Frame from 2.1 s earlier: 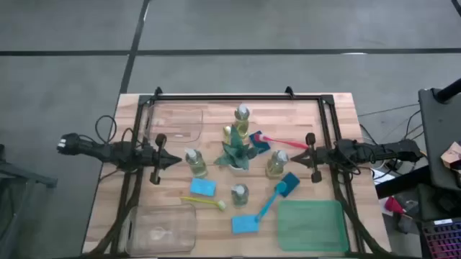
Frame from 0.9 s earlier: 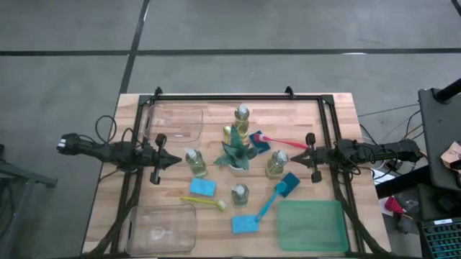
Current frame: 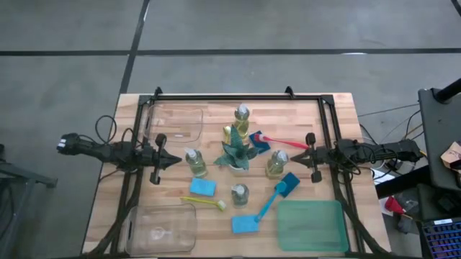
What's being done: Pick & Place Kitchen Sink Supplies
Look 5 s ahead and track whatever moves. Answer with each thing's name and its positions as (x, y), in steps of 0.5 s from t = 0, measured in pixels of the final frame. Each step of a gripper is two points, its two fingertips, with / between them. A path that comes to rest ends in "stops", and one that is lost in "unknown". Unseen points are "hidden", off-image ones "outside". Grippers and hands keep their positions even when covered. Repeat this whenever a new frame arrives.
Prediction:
clear soap pump bottle: (276, 165) (276, 165) (276, 165) (275, 166) (274, 166) (274, 166) (274, 166) (274, 166) (275, 166) (283, 169) (302, 183)
robot's right gripper: (290, 159)/(290, 159) (295, 149)/(295, 149) (289, 161)/(287, 152) (287, 172)/(283, 157) (283, 169)/(281, 153) (280, 169)/(278, 152) (271, 171)/(270, 153) (272, 169)/(271, 152) (272, 167)/(271, 155) (279, 166)/(277, 153) (311, 188)/(299, 177)

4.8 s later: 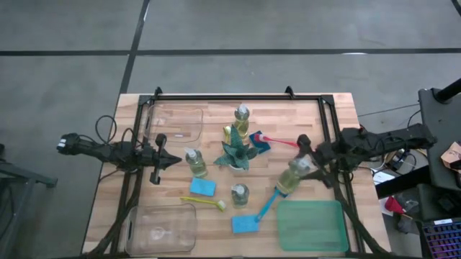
clear soap pump bottle: (293, 176) (314, 194) (325, 212) (332, 222) (334, 227) (333, 230) stops
robot's right gripper: (299, 179)/(290, 166) (323, 200)/(308, 190) (335, 217)/(318, 209) (346, 227)/(329, 220) (346, 235)/(330, 229) (345, 240)/(328, 233) (348, 243)/(325, 234) (355, 241)/(331, 233) (366, 238)/(341, 231) (357, 229)/(333, 218) (321, 197)/(311, 176)

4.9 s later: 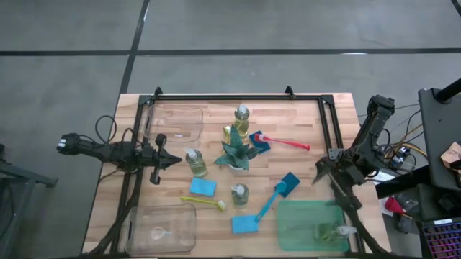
robot's left gripper: (182, 162)/(182, 162) (182, 162)/(182, 162) (182, 162)/(182, 162) (182, 162)/(182, 162) (182, 150)/(182, 151) (183, 148)/(184, 158) (182, 147)/(181, 160) (181, 140)/(178, 155) (196, 145)/(195, 162) (186, 140)/(188, 155) (186, 151)/(188, 164)
robot's right gripper: (324, 203)/(311, 183) (320, 184)/(313, 162) (321, 183)/(314, 161) (320, 184)/(313, 163) (319, 185)/(312, 163) stops

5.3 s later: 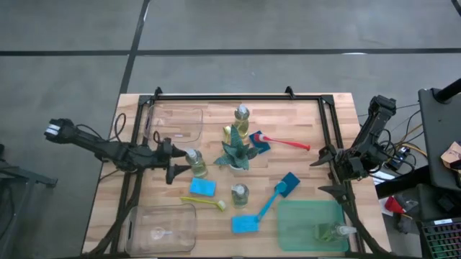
clear soap pump bottle: (196, 163) (196, 163) (199, 164) (200, 163) (200, 161) (202, 158) (206, 155) (207, 150) (226, 154) (249, 156) (268, 160)
robot's left gripper: (189, 154)/(191, 166) (192, 153)/(193, 166) (197, 154)/(199, 167) (199, 152)/(202, 165) (199, 150)/(202, 162) (202, 147)/(204, 158) (205, 142)/(208, 154) (209, 138)/(210, 152) (230, 140)/(231, 156) (256, 144)/(257, 160) (274, 152)/(274, 167)
robot's right gripper: (318, 188)/(310, 166) (318, 188)/(310, 166) (318, 188)/(310, 166) (318, 188)/(310, 166) (318, 188)/(310, 166) (318, 187)/(311, 166) (319, 186)/(311, 165) (322, 182)/(314, 160) (315, 172)/(311, 150) (315, 169)/(311, 147) (305, 171)/(303, 148)

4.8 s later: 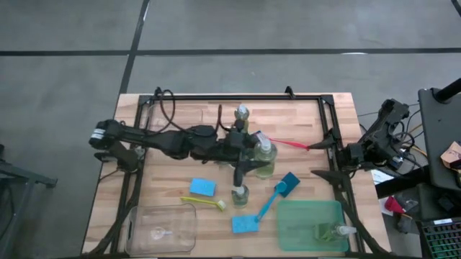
clear soap pump bottle: (264, 158) (274, 164) (275, 166) (276, 167) (276, 169) (281, 171) (293, 178) (304, 193) (311, 208) stops
robot's left gripper: (269, 147)/(270, 162) (278, 152)/(278, 168) (279, 154)/(279, 170) (279, 155)/(279, 170) (279, 155)/(279, 172) (275, 154)/(274, 174) (270, 162)/(267, 183) (269, 167)/(266, 188) stops
robot's right gripper: (310, 171)/(307, 149) (296, 172)/(294, 151) (282, 175)/(280, 154) (271, 179)/(270, 157) (271, 176)/(270, 164) (275, 175)/(274, 163) (294, 186)/(288, 173) (307, 202)/(300, 189) (313, 215)/(304, 204) (311, 217)/(302, 206) (308, 215)/(300, 205)

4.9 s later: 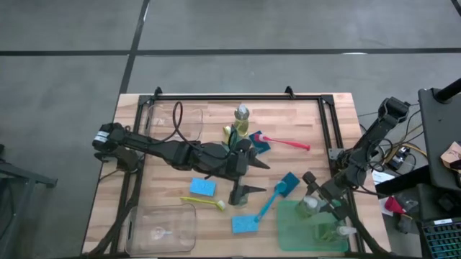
robot's right gripper: (308, 215)/(300, 205) (311, 213)/(303, 204) (318, 214)/(310, 204) (317, 213)/(309, 204) (316, 215)/(308, 204) (318, 216)/(308, 204) (321, 217)/(310, 204) (320, 217)/(308, 203) (317, 215)/(305, 199) (320, 216)/(306, 199) (324, 217)/(310, 198)

